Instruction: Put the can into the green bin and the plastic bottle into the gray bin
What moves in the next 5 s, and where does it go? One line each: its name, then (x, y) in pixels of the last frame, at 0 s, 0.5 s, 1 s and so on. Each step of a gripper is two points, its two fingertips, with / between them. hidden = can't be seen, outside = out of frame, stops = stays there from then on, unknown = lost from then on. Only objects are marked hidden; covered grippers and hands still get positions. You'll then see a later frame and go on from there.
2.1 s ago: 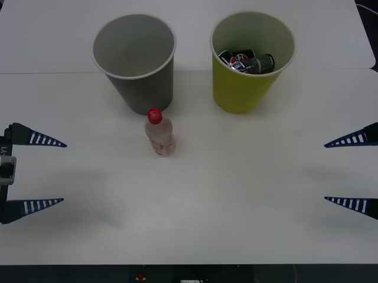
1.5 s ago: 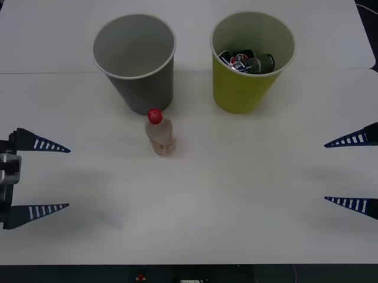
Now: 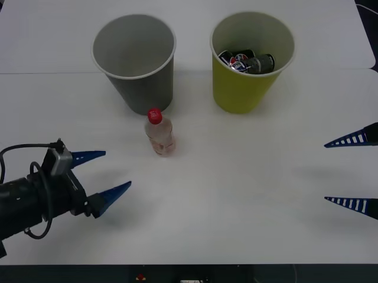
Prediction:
plastic bottle with red cap: (160, 134) (160, 134) (160, 134) (160, 134) (160, 134) (159, 134) (157, 135) (154, 136) (142, 136) (113, 136) (87, 125)
robot's left gripper: (128, 183)/(105, 155) (141, 166)/(112, 146) (150, 160)/(120, 142) (165, 153)/(135, 135) (176, 146)/(147, 128) (181, 140)/(152, 123) (172, 135)/(159, 127) (168, 134)/(163, 130) (154, 141)/(149, 136) (124, 146)/(119, 140) (99, 133)/(94, 127)

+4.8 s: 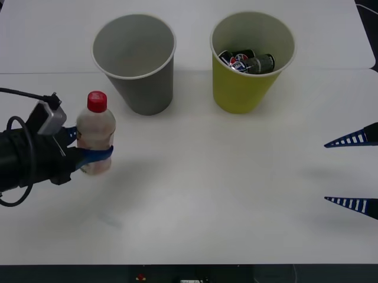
plastic bottle with red cap: (96, 136) (75, 106) (66, 61) (87, 40) (108, 19) (123, 23) (136, 48) (136, 69) (136, 81) stops
robot's left gripper: (107, 143)/(102, 136) (86, 115)/(80, 110) (77, 72)/(71, 66) (86, 41)/(80, 35) (114, 25)/(108, 19) (127, 23)/(121, 17) (140, 31)/(118, 7) (124, 42)/(99, 6) (92, 81)/(75, 41) (68, 122)/(58, 77) (52, 160)/(48, 111)

